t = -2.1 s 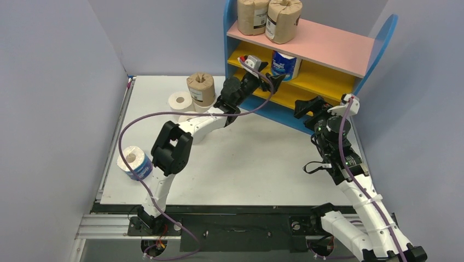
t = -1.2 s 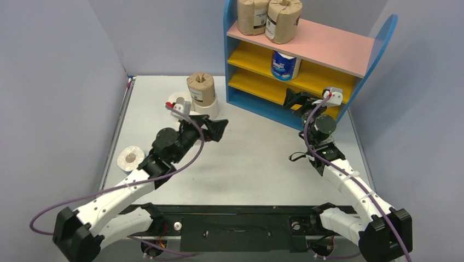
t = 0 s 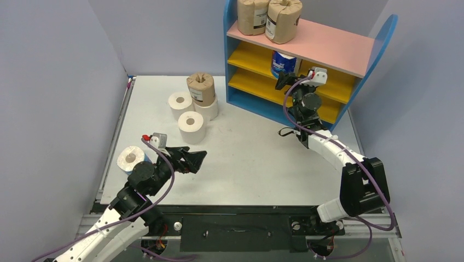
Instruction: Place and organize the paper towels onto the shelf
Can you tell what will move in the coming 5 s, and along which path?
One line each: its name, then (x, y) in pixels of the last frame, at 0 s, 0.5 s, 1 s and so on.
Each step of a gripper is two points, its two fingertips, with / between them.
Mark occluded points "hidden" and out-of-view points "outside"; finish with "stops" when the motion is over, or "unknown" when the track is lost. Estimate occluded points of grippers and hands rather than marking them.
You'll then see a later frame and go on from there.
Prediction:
blue-wrapped paper roll: (286, 64) (282, 61) (281, 59) (279, 59) (273, 56) (266, 52) (265, 51) (265, 51) (265, 51) (264, 51) (259, 47)
robot's right gripper: (281, 70)/(299, 74) (276, 64)/(293, 67) (276, 63)/(293, 66) (275, 59)/(292, 60) (266, 59)/(282, 60) (258, 57)/(273, 57) (258, 61)/(273, 61) (282, 64)/(286, 66) (280, 55)/(283, 57) (276, 55)/(279, 57) (266, 50)/(270, 52)

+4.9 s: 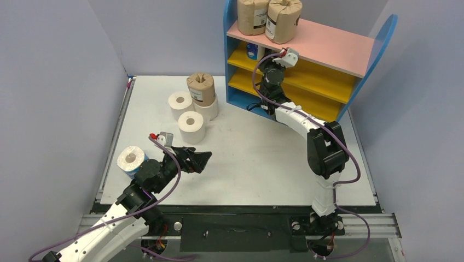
robot's left gripper: (197, 148)/(212, 152) (197, 148)/(212, 152) (196, 148)/(211, 152) (197, 148)/(212, 152) (198, 148)/(213, 152) (198, 148)/(213, 152) (194, 148)/(210, 150) (183, 145)/(200, 141) (177, 142)/(194, 133) (158, 136)/(174, 121) (126, 146)/(142, 128)
robot's right gripper: (267, 49)/(271, 51) (256, 48)/(260, 49) (249, 50)/(261, 54) (254, 47)/(269, 51) (244, 44)/(259, 47) (236, 49)/(250, 50) (241, 76)/(257, 76) (233, 137)/(247, 132) (236, 152)/(249, 149) (238, 154)/(250, 153) (238, 156)/(251, 154)

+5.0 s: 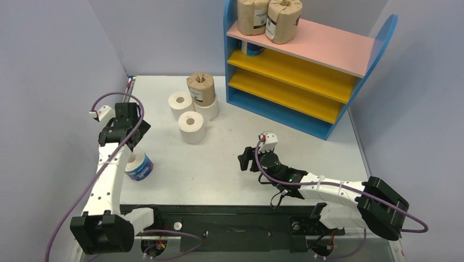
blue-wrapped paper roll: (138, 165) (138, 165) (143, 163) (164, 157) (165, 158) (165, 159) (164, 162) (174, 143) (205, 160) (217, 173) (218, 174)
robot's left gripper: (126, 147)/(142, 129) (134, 155)/(148, 139) (140, 153)/(155, 138) (166, 149)/(178, 142) (165, 149)/(177, 144) (165, 150)/(174, 148) (166, 152)/(170, 151) (166, 136)/(169, 135) (198, 150)/(200, 149) (206, 153)/(209, 151) (197, 153)/(211, 149)
robot's right gripper: (239, 156)/(252, 154) (241, 157)/(254, 154) (237, 156)/(250, 153) (236, 156)/(249, 153) (238, 156)/(251, 153) (239, 153)/(253, 151) (240, 153)/(254, 151) (241, 151)/(255, 149) (249, 146)/(262, 144) (247, 151)/(258, 151) (235, 154)/(244, 155)

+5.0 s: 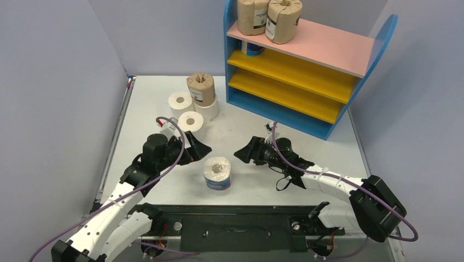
blue-wrapped paper roll: (218, 174) (218, 174) (218, 174) (217, 174) (217, 173) (201, 165) (196, 162) (193, 161) (194, 162) (201, 166) (202, 166)
robot's left gripper: (197, 152)/(212, 149) (222, 159)/(241, 168) (223, 164)/(240, 173) (224, 166)/(236, 173) (225, 166)/(229, 168) (203, 156)/(206, 156) (191, 153)/(193, 151) (184, 154)/(186, 152) (181, 156)/(184, 153) (184, 162)/(188, 158) (184, 165)/(190, 158)
robot's right gripper: (235, 154)/(245, 154) (253, 152)/(264, 155) (258, 155)/(269, 158) (258, 155)/(269, 158) (258, 155)/(269, 158) (252, 159)/(262, 162) (228, 153)/(235, 157) (208, 148)/(210, 158) (203, 149)/(207, 157) (219, 147)/(226, 152) (218, 159)/(227, 163)

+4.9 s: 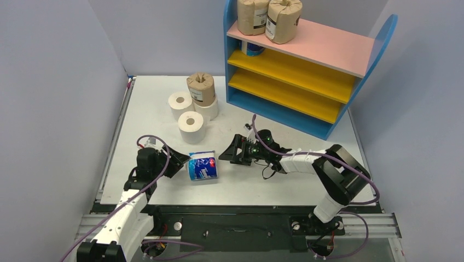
blue-wrapped paper roll: (202, 166) (204, 167) (204, 167) (206, 168) (215, 165) (248, 153) (263, 159) (264, 161) (264, 161) (264, 161) (268, 157)
robot's left gripper: (184, 165)/(190, 158) (185, 165)/(191, 159) (185, 166)/(191, 160) (186, 166)/(192, 160) (185, 168)/(192, 161) (186, 165)/(193, 158) (198, 160)/(207, 155) (200, 160)/(210, 156) (200, 160)/(216, 154) (196, 154)/(211, 147) (203, 149)/(218, 145)
robot's right gripper: (219, 159)/(228, 162) (210, 156)/(217, 161) (208, 157)/(214, 162) (208, 161)/(211, 165) (217, 161)/(219, 163) (245, 152)/(250, 150) (254, 162)/(264, 156) (255, 159)/(268, 152) (253, 161)/(263, 155) (254, 160)/(261, 157) (261, 157)/(266, 155)

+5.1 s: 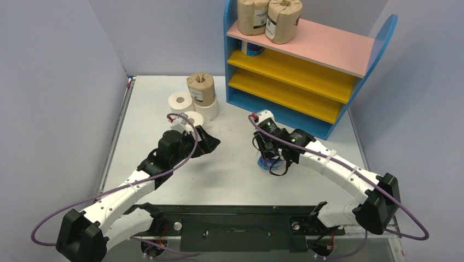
blue-wrapped paper roll: (270, 155) (281, 123) (282, 108) (283, 93) (283, 85) (283, 83) (283, 81) (285, 80) (288, 81) (289, 80) (291, 77)
robot's left gripper: (205, 144)/(220, 140) (220, 127)/(233, 125) (241, 101)/(255, 107) (254, 84)/(268, 98) (262, 83)/(275, 98) (270, 77)/(283, 92) (272, 75)/(285, 90) (275, 73)/(288, 89) (278, 74)/(291, 90) (278, 73)/(291, 89) (279, 68)/(292, 83)
robot's right gripper: (263, 151)/(268, 149) (277, 117)/(282, 116) (280, 84)/(285, 83) (276, 81)/(282, 80) (282, 75)/(287, 74) (277, 75)/(283, 74) (279, 71)/(285, 71) (279, 69)/(284, 69) (273, 67)/(285, 67) (270, 66)/(287, 66) (278, 57)/(297, 60)

